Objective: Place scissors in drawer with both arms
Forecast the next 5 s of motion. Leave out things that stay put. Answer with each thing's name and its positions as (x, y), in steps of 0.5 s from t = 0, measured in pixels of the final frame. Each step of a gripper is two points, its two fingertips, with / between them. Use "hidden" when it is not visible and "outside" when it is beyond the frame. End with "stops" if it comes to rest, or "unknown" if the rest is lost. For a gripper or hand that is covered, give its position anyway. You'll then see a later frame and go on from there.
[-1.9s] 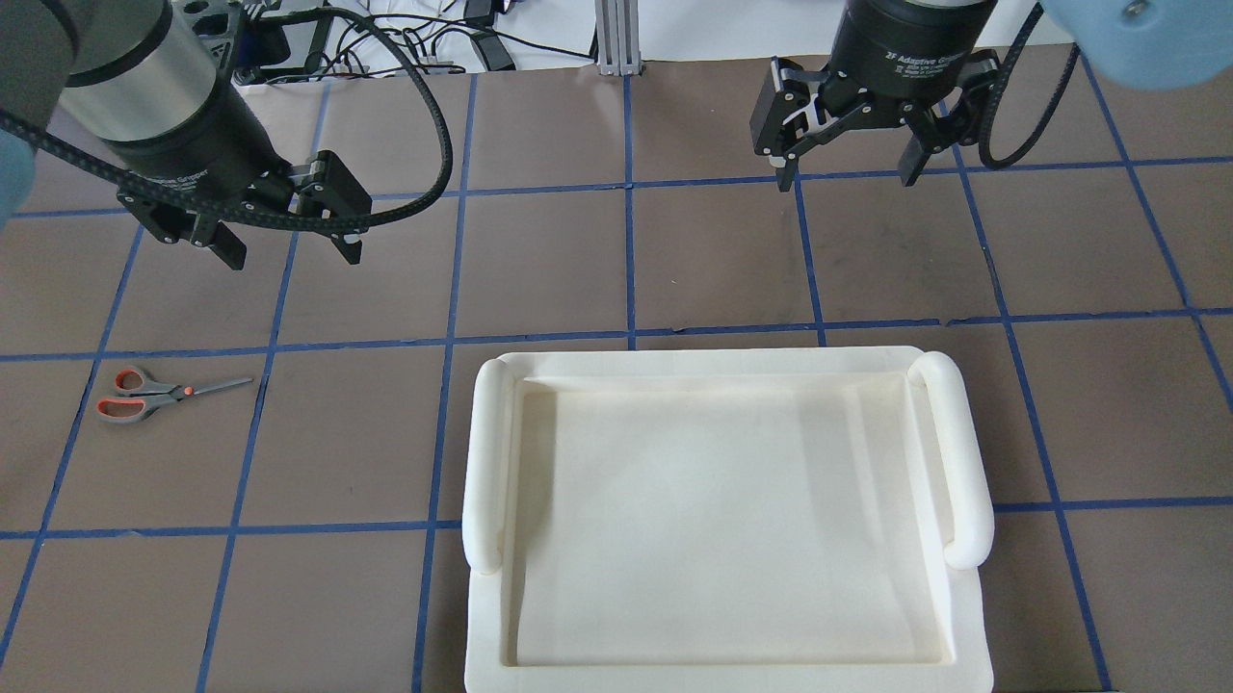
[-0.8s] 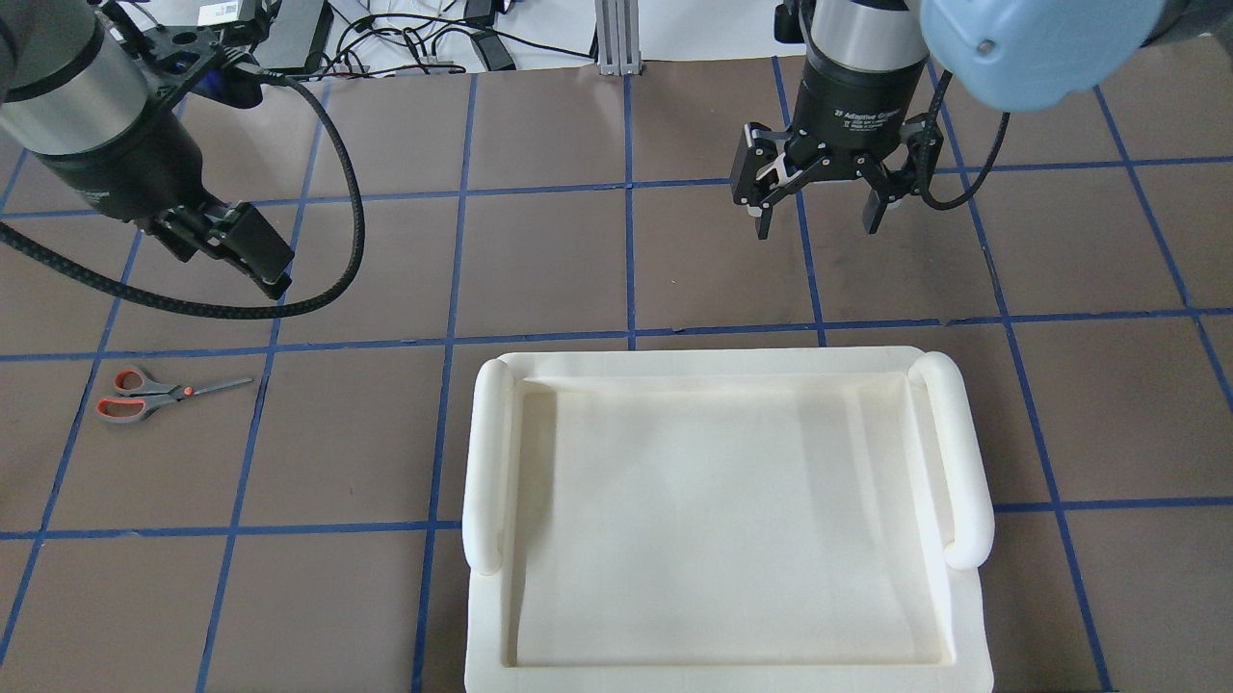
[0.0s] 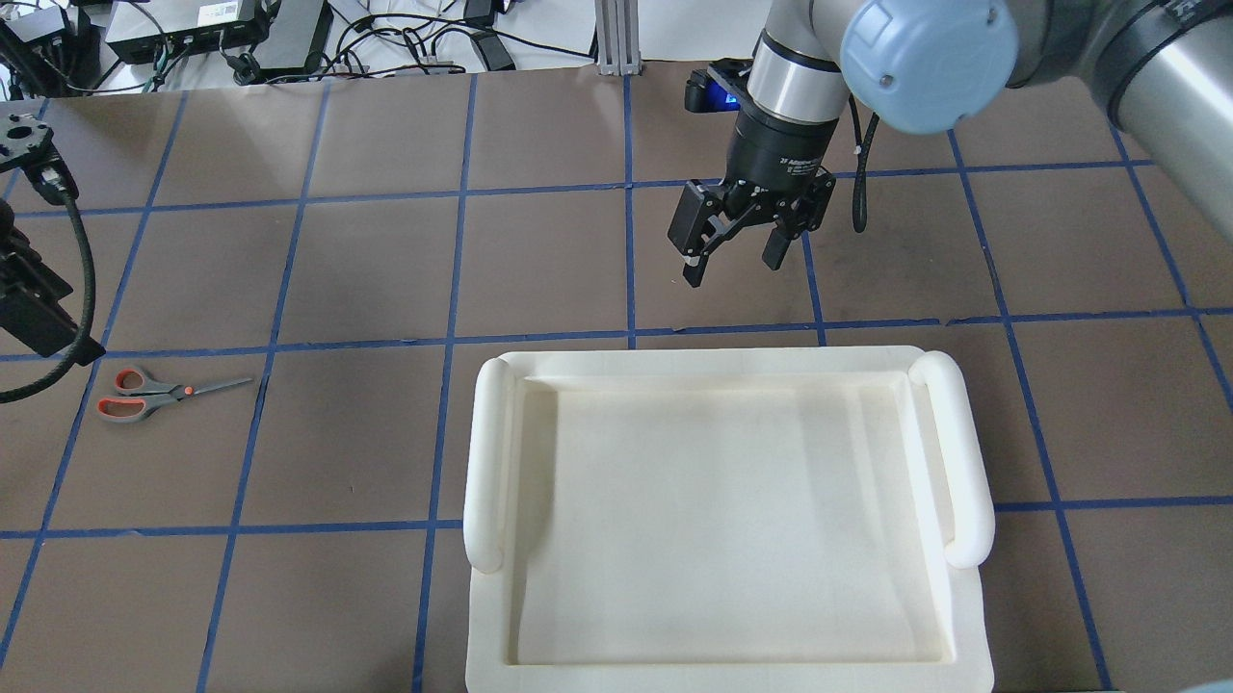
wooden drawer with white handle: hidden hidden hidden hidden hidden hidden hidden hidden (694, 443) (690, 426) (685, 402)
robot's left gripper: (63, 305)/(91, 362) (66, 315)/(66, 376) (109, 306)/(97, 369) (143, 324)/(128, 385) (128, 306)/(118, 366) (145, 321)/(132, 378) (165, 346)/(145, 401) (162, 370)/(144, 425) (169, 378)/(152, 427) (169, 390)/(159, 419) (175, 386)/(168, 407)
robot's right gripper: (696, 281)/(767, 263) (718, 319)/(743, 272) (717, 357)/(713, 301) (702, 374)/(691, 318) (689, 385)/(679, 334) (686, 393)/(676, 345) (689, 389)/(681, 346) (686, 374)/(680, 345) (681, 352)/(677, 326) (677, 334)/(674, 308) (669, 309)/(665, 282)

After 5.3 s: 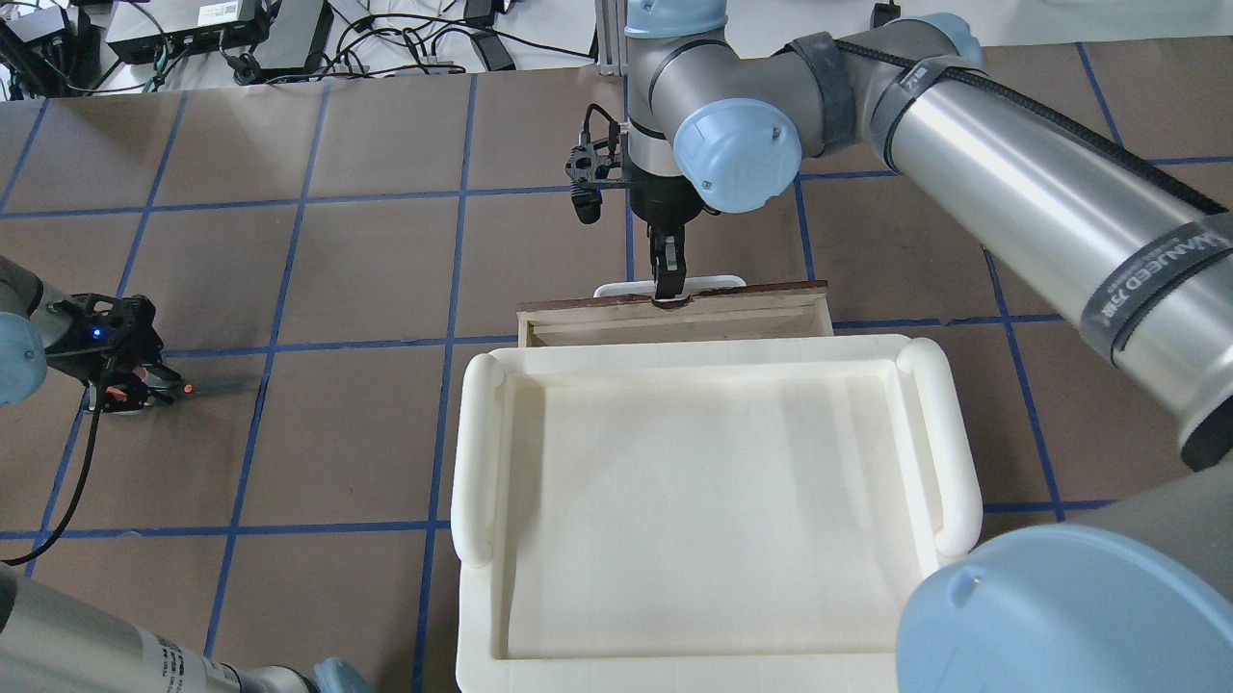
orange-handled scissors: (164, 391) (151, 371) (138, 341) (135, 306) (148, 282) (186, 266) (267, 260) (347, 270) (426, 277) (505, 279) (570, 289)
wooden drawer with white handle: (682, 389) (684, 372) (682, 353) (678, 341) (678, 335) stops
robot's left gripper: (178, 382)/(171, 403) (163, 364)/(157, 385) (150, 334)/(143, 356) (146, 295)/(138, 318) (148, 271)/(139, 297) (219, 254)/(209, 282) (267, 247)/(258, 275) (341, 253)/(334, 281) (441, 275)/(441, 301) (521, 274)/(525, 299) (567, 284)/(573, 308)
robot's right gripper: (666, 298)/(663, 272) (667, 277)/(664, 251) (667, 261)/(664, 234) (664, 249)/(662, 223) (667, 242)/(665, 216) (667, 240)/(665, 213) (673, 234)/(672, 191) (722, 178)/(746, 117) (756, 179)/(835, 137) (765, 173)/(870, 153) (766, 184)/(872, 167)

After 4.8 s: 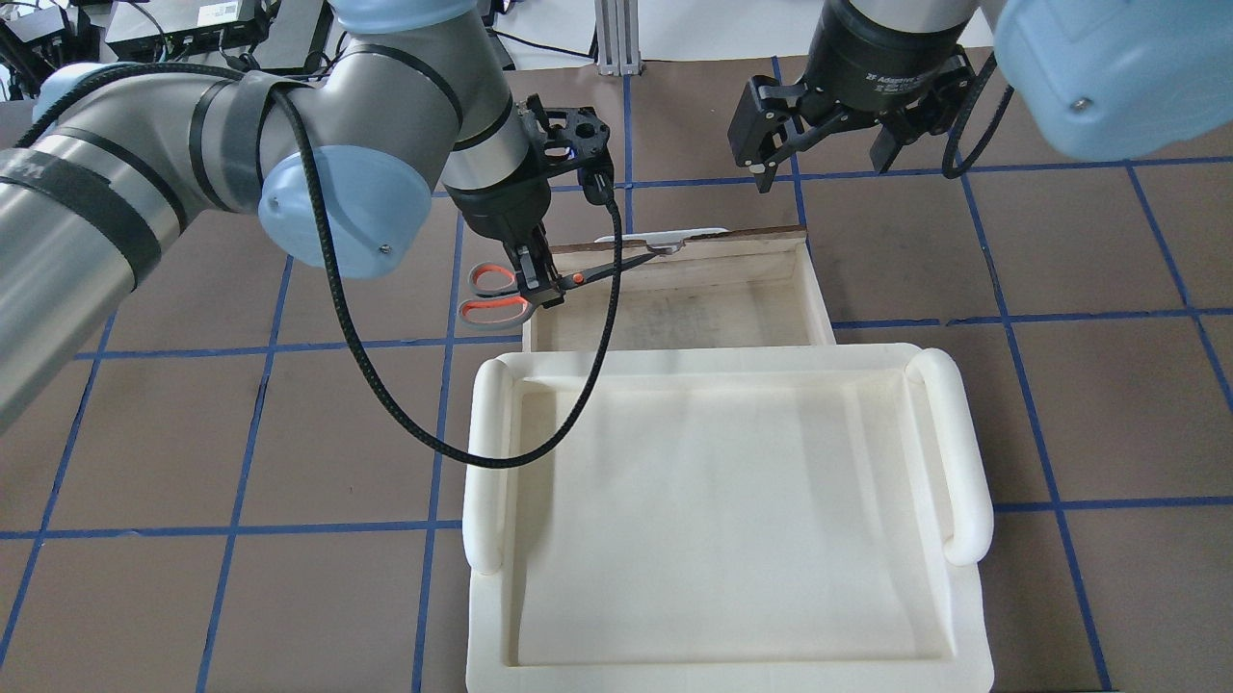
orange-handled scissors: (559, 281) (594, 305) (616, 317) (630, 326) (638, 337) (646, 347) stops
robot's left gripper: (550, 280)/(556, 304) (591, 299)/(598, 322) (614, 310)/(622, 333) (630, 323)/(639, 346) (641, 339)/(649, 362) (645, 346)/(653, 368) (643, 339)/(657, 377) (628, 299)/(654, 366) (538, 197)/(570, 268) (325, 135)/(375, 199) (170, 158)/(261, 179)
robot's right gripper: (765, 181)/(872, 164) (774, 174)/(882, 159) (798, 151)/(910, 139) stops

